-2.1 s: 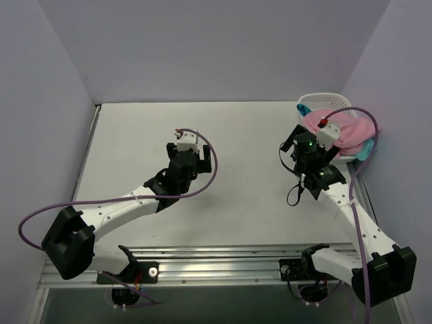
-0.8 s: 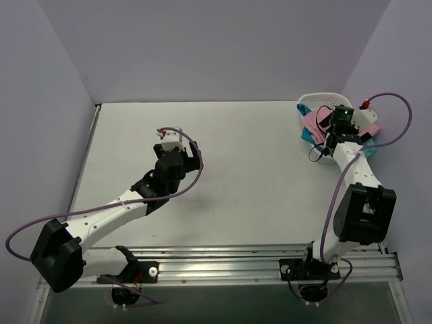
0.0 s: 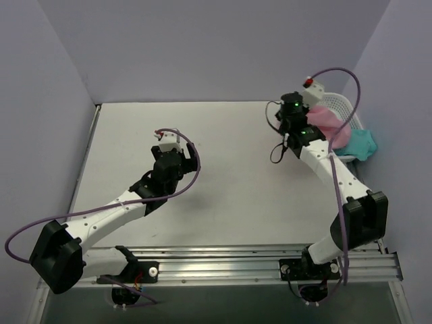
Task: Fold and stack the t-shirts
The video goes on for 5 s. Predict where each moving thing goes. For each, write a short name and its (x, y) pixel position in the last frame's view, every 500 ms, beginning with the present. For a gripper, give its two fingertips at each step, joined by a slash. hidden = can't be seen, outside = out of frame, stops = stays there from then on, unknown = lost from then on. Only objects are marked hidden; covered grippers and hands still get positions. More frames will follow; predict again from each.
pink t-shirt: (319, 124) (205, 99) (244, 190) (244, 190) (244, 188) (244, 188) (239, 186) (236, 185) (233, 184) stops
robot's left gripper: (174, 155)/(197, 153) (161, 152)/(184, 148) (164, 156)/(186, 152) (191, 174)/(213, 174) (183, 196)/(204, 195) (195, 192)/(202, 192) (190, 182)/(190, 182) (180, 173)/(180, 173) stops
robot's right gripper: (288, 108)/(288, 108) (254, 73)/(281, 88) (257, 135)/(281, 145) (232, 178)/(257, 182) (235, 186)/(260, 191) (239, 188)/(264, 193) (236, 209)/(260, 213) (226, 225)/(249, 227) (227, 238)/(249, 239) (231, 234)/(253, 236) (234, 233)/(256, 235)

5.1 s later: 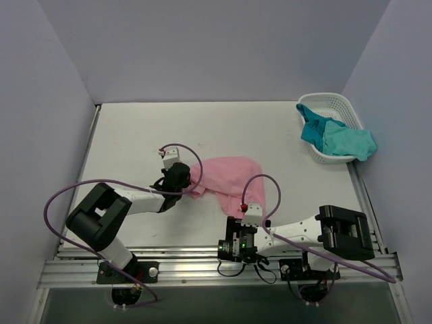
pink t-shirt: (232, 184) (232, 184) (232, 184) (231, 184) (230, 183) (228, 181) (220, 181) (215, 182) (214, 182) (211, 175) (219, 183)
robot's left gripper: (182, 174)/(182, 174) (182, 175)/(182, 175) (181, 177)/(181, 177) (181, 177)/(181, 177) (181, 177)/(181, 177) (179, 177)/(179, 177) (177, 173)/(177, 173) (170, 164)/(170, 164) (139, 142)/(139, 142) (115, 124)/(115, 124) (145, 128)/(145, 128)
robot's right gripper: (234, 232)/(256, 234) (241, 233)/(247, 234) (241, 234)/(246, 235) (235, 232)/(252, 234) (244, 225)/(258, 229) (243, 223)/(243, 223) (235, 220)/(235, 220) (245, 200)/(245, 200) (295, 155)/(295, 155) (317, 134)/(317, 134) (293, 134)/(293, 134)

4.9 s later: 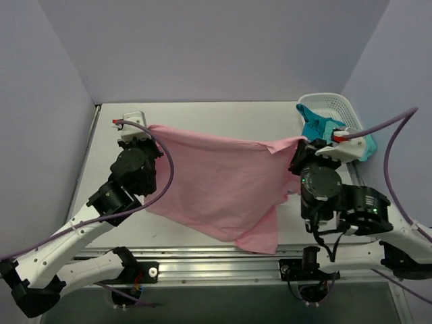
pink t-shirt: (220, 184) (215, 172) (209, 155) (205, 128) (216, 124) (217, 162) (215, 174) (207, 161) stops
robot's left gripper: (145, 129)/(145, 129) (156, 125)/(156, 125) (156, 110)/(156, 110) (151, 83)/(151, 83) (104, 99)/(104, 99) (125, 109)/(126, 109) (150, 125)/(150, 125) (137, 105)/(154, 97) (120, 101)/(140, 89) (155, 179)/(176, 169) (148, 202)/(168, 191)
robot's right gripper: (296, 140)/(296, 140) (287, 119)/(287, 119) (263, 106)/(263, 106) (273, 79)/(273, 79) (347, 63)/(347, 63) (303, 58)/(303, 58) (263, 105)/(263, 105) (249, 94)/(268, 101) (252, 82)/(275, 91) (235, 156)/(257, 164) (235, 201)/(254, 208)

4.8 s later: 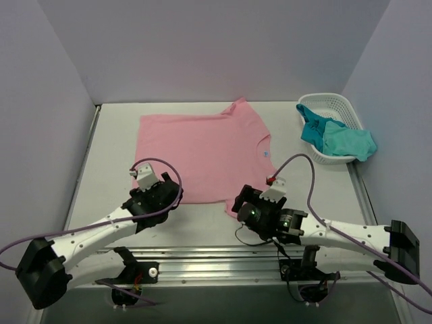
pink t-shirt: (207, 160) (207, 160) (207, 160) (207, 160) (207, 161) (209, 161) (211, 162) (211, 163) (211, 163) (213, 162) (216, 164)
robot's left gripper: (151, 198)/(172, 187) (158, 189)/(179, 183) (147, 197)/(168, 186) (148, 200)/(168, 189) (148, 201)/(168, 189) (142, 207)/(160, 191) (136, 214)/(150, 197) (145, 215)/(157, 202) (145, 220)/(158, 206) (148, 221)/(162, 207) (149, 224)/(163, 210)
robot's right gripper: (237, 197)/(258, 205) (237, 188)/(255, 195) (246, 197)/(266, 210) (250, 211)/(268, 222) (249, 216)/(253, 219) (249, 223)/(249, 223) (265, 214)/(265, 214) (271, 207)/(271, 207) (272, 206)/(272, 206) (276, 203)/(276, 203) (279, 203)/(279, 203)

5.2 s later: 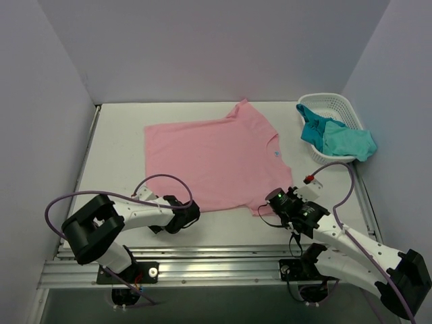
pink t-shirt: (217, 165) (217, 165) (217, 166) (217, 166) (215, 161) (214, 158) (214, 154) stops
robot's left gripper: (150, 222)/(159, 213) (153, 218)/(154, 217) (155, 218)/(155, 218) (152, 207)/(152, 207) (147, 188)/(147, 188) (150, 177)/(150, 177) (146, 172)/(146, 172) (149, 171)/(149, 171) (141, 173)/(152, 157) (133, 166)/(144, 149) (133, 170)/(144, 155)
robot's right gripper: (281, 202)/(281, 202) (282, 203)/(282, 203) (283, 204)/(283, 204) (280, 197)/(280, 197) (268, 180)/(268, 180) (261, 166)/(261, 166) (266, 157)/(266, 157) (262, 155)/(263, 157) (256, 137)/(269, 150) (258, 149)/(271, 161) (255, 158)/(264, 166)

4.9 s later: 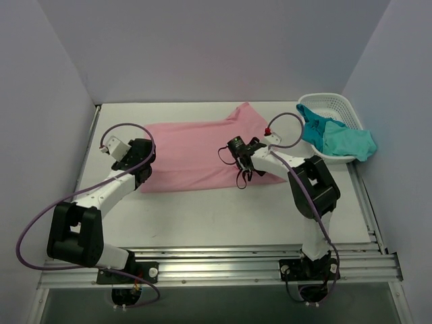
robot's right gripper: (255, 158)/(264, 166) (261, 156)/(268, 162) (263, 157)/(263, 157) (263, 152)/(263, 153) (264, 152)/(264, 152) (265, 151)/(267, 153) (267, 149)/(268, 150) (266, 153)/(266, 153) (260, 133)/(260, 133) (248, 130)/(258, 141) (249, 119)/(261, 131)

